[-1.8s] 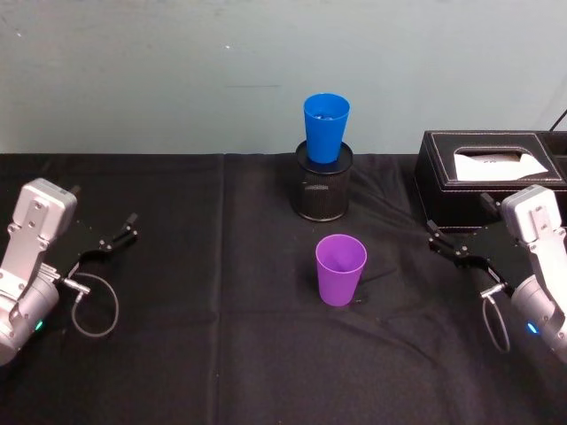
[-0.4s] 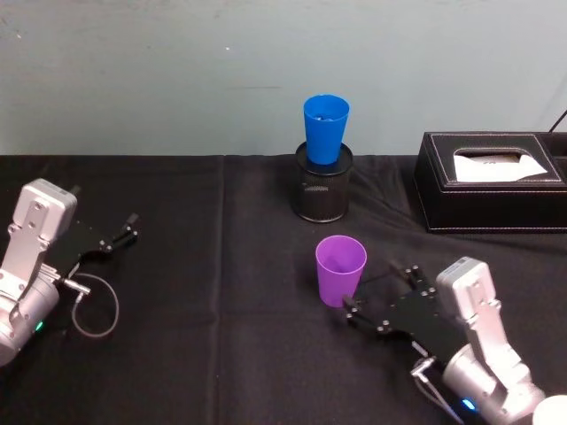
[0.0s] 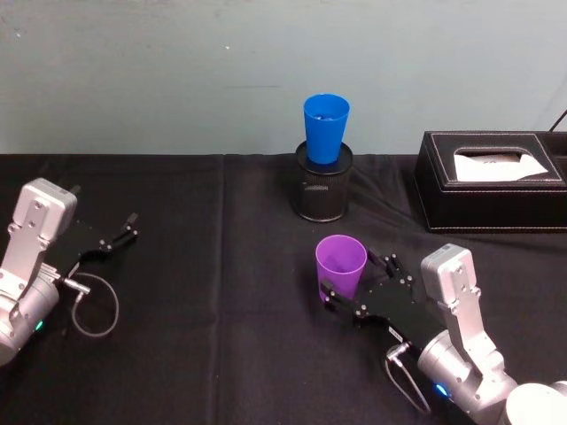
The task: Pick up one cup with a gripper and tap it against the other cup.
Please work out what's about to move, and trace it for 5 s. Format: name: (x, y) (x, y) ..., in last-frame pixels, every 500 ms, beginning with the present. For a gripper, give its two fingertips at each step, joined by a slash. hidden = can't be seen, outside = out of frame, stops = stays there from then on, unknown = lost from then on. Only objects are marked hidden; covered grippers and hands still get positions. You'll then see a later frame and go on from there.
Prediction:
purple plastic cup: (340, 269) (340, 269) (340, 267) (345, 246) (350, 226) (353, 213) stops
robot's right gripper: (324, 284)/(370, 254) (311, 266)/(356, 243) (314, 261)/(348, 244) (325, 211)/(361, 193) (326, 206)/(362, 188) stops

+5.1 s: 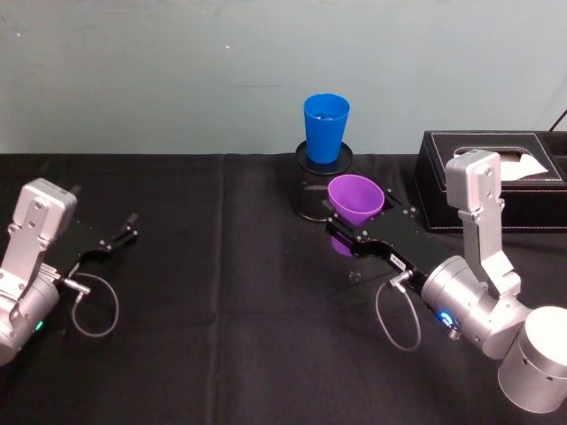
purple plastic cup: (353, 213) (353, 213) (353, 213) (353, 213) (353, 213) (353, 213) (353, 210) (350, 193) (340, 172) (334, 159) (332, 155)
robot's right gripper: (326, 206)/(362, 188) (326, 206)/(362, 188) (326, 206)/(362, 188) (326, 206)/(362, 188) (326, 206)/(362, 188) (326, 206)/(362, 188) (326, 206)/(362, 188) (324, 183)/(359, 170) (315, 160)/(349, 150) (309, 149)/(343, 139) (307, 144)/(340, 133)

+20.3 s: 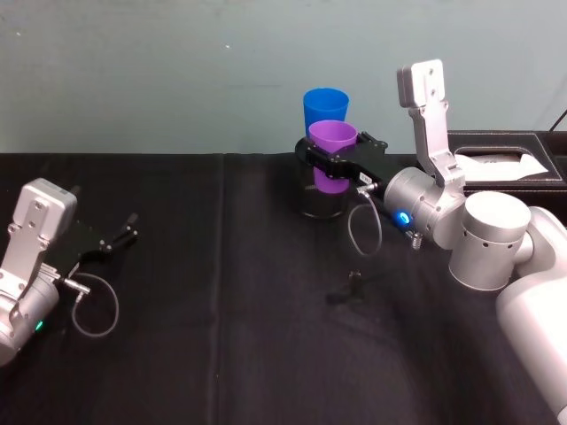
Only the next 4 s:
purple plastic cup: (332, 155) (332, 155) (332, 155) (332, 179) (332, 218) (334, 250) (338, 266) stops
robot's right gripper: (307, 144)/(341, 133) (307, 144)/(341, 133) (307, 144)/(341, 133) (307, 143)/(341, 133) (303, 192)/(337, 176) (306, 247)/(341, 231) (310, 235)/(359, 216) (394, 191)/(450, 184) (408, 198)/(464, 193)

